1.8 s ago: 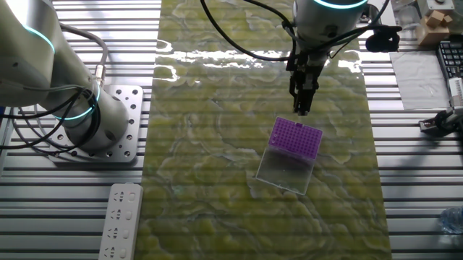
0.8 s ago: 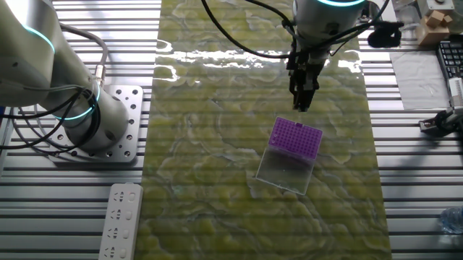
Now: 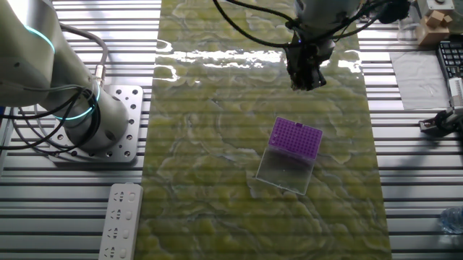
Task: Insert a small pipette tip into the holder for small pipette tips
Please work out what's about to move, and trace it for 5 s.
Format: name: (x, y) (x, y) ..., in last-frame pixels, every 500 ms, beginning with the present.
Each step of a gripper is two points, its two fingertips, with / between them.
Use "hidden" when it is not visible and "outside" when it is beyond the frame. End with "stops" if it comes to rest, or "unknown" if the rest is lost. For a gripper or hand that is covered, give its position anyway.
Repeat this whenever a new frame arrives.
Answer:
gripper: (296, 87)/(297, 89) (298, 79)/(298, 79) (300, 75)/(300, 75) (302, 76)/(302, 76) (306, 73)/(306, 73) (305, 68)/(305, 68) (305, 69)/(305, 69) (305, 69)/(305, 69) (303, 65)/(307, 70) stops

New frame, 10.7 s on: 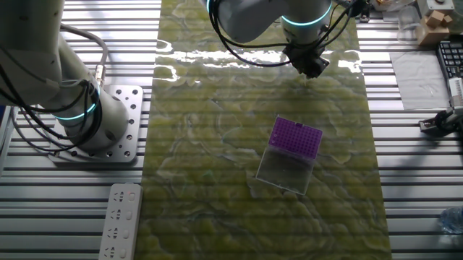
gripper: (303, 73)/(308, 76) (303, 74)/(309, 78) (305, 78)/(306, 78) (303, 77)/(308, 79) (306, 79)/(306, 79) (305, 82)/(305, 82) (304, 83)/(304, 83) (303, 83)/(303, 83) (303, 83)/(303, 83) (306, 81)/(306, 81) (306, 76)/(306, 76)

